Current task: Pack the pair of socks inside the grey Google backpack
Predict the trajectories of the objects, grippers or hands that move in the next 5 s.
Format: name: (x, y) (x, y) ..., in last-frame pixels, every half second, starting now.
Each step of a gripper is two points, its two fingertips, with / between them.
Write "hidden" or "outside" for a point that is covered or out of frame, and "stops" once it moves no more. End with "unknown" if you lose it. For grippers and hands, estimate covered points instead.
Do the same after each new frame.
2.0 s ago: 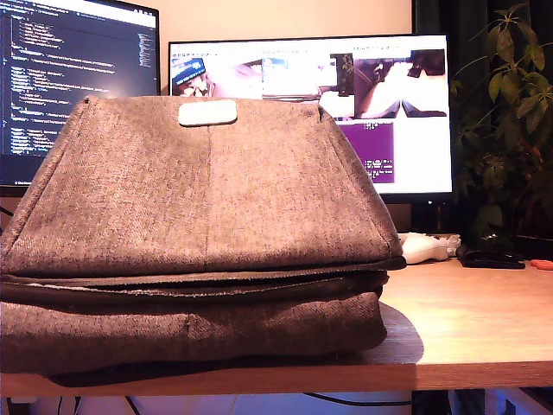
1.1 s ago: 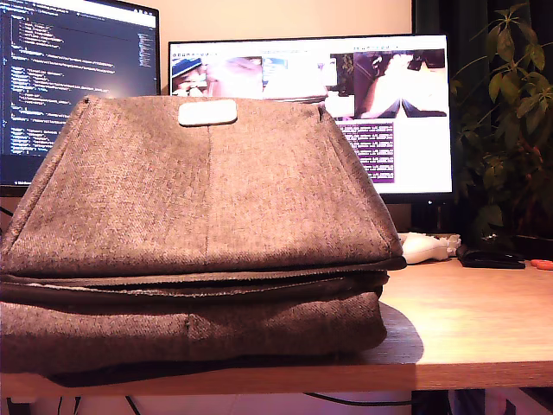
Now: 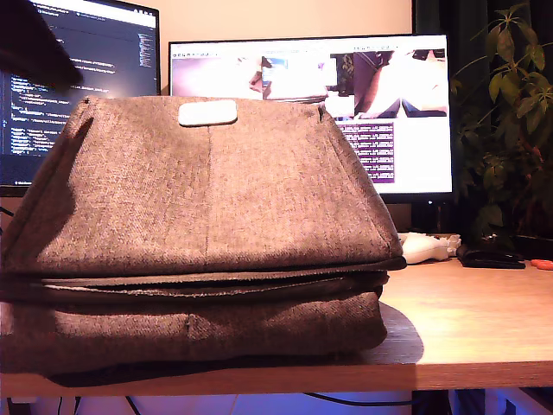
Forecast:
grey Google backpack: (195, 237) (199, 237) (196, 238) (196, 239) (214, 221) stops
left gripper: (83, 83)/(67, 92) (130, 112)/(85, 127) (137, 130)/(69, 143) (132, 153)/(101, 154) (140, 89)/(124, 88) (141, 85)/(126, 83) stops

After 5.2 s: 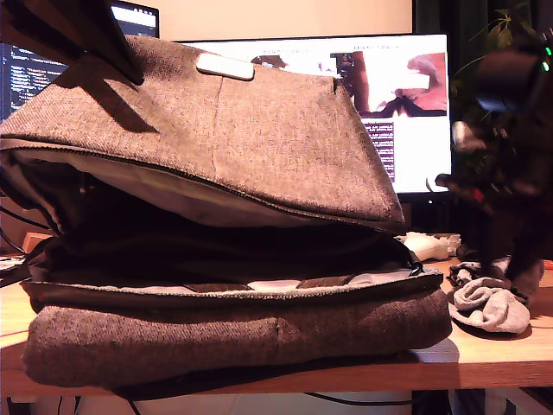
grey Google backpack: (218, 219) (218, 219) (225, 216) (226, 215) (220, 213) (212, 209) (205, 206) (197, 176) stops
left gripper: (143, 84)/(128, 82) (143, 84)/(128, 82) (148, 78)/(133, 77) (149, 76)/(132, 75) outside outside outside outside outside (272, 104)/(254, 84) (251, 54)/(236, 41)
right gripper: (486, 278)/(508, 281) (483, 162)/(527, 174) (390, 53)/(426, 66) (323, 76)/(361, 88) (309, 76)/(341, 84) (306, 63)/(329, 66) (303, 49)/(316, 48) outside outside outside outside

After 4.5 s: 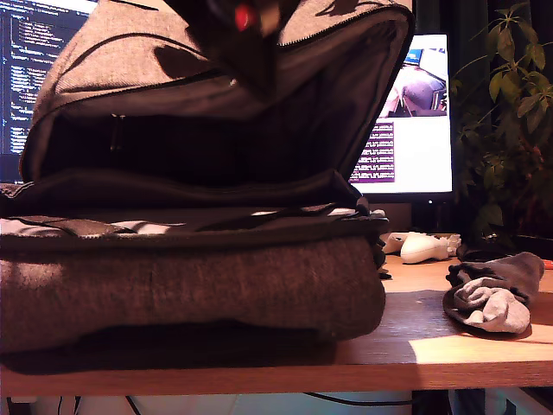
grey Google backpack: (196, 171) (197, 174) (199, 179) (202, 182) (209, 179) (221, 171) (221, 171) (221, 171) (220, 170) (219, 169) (218, 165)
pair of grey socks: (496, 291) (496, 291) (496, 291) (496, 291) (496, 291) (496, 292) (497, 295) (498, 298) (501, 246) (507, 183) (504, 140)
left gripper: (272, 104)/(254, 84) (251, 54)/(236, 41) (253, 55)/(238, 43) (258, 57)/(244, 45) (270, 51)/(256, 39) (283, 18)/(269, 8) (283, 19)/(269, 9) (282, 21)/(268, 10) (280, 19)/(267, 9) stops
right gripper: outside outside outside outside (506, 134)/(551, 138) (479, 209)/(547, 212) (490, 242)/(532, 243) (501, 274)/(518, 274) (513, 211)/(524, 211) (524, 140)/(534, 142) outside

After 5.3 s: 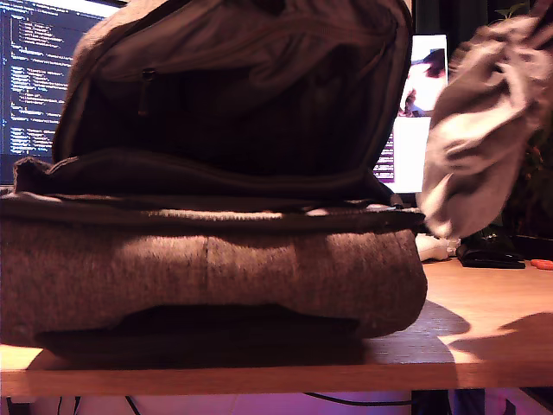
grey Google backpack: (218, 162) (228, 144) (230, 142) (232, 140) (232, 141) (231, 142) (229, 139) (224, 143) (218, 160) (219, 191) (221, 208)
pair of grey socks: (481, 125) (340, 97) (307, 104) (274, 109) (248, 109) (256, 118) (257, 117) (255, 119) (251, 131) (254, 168) (258, 192)
left gripper: (278, 10)/(264, 2) outside outside outside outside outside outside outside outside (256, 112)/(241, 100) (262, 112)/(234, 99)
right gripper: (520, 41)/(530, 47) (353, 36)/(363, 42) (326, 62)/(336, 69) (298, 82)/(313, 90) (275, 76)/(313, 92) (291, 73)/(339, 91) (353, 76)/(373, 89) (383, 86)/(394, 86) outside outside outside

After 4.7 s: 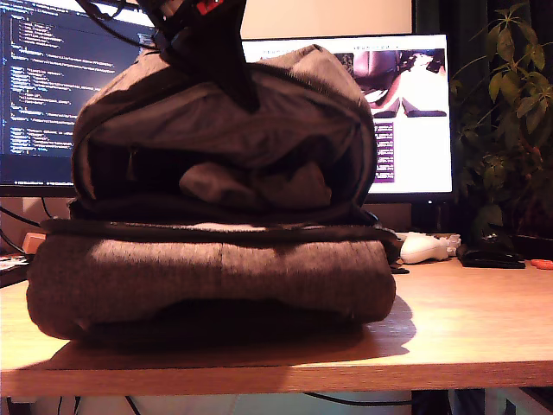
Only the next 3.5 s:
grey Google backpack: (220, 206) (222, 210) (218, 224) (214, 236) stops
left gripper: (256, 112)/(241, 100) (266, 112)/(229, 99) (262, 72)/(231, 88) (258, 39)/(235, 72) (236, 39)/(223, 48) (134, 38)/(128, 41) outside outside
right gripper: outside outside outside (480, 34)/(489, 37) (409, 27)/(416, 30) (487, 45)/(496, 48) outside outside

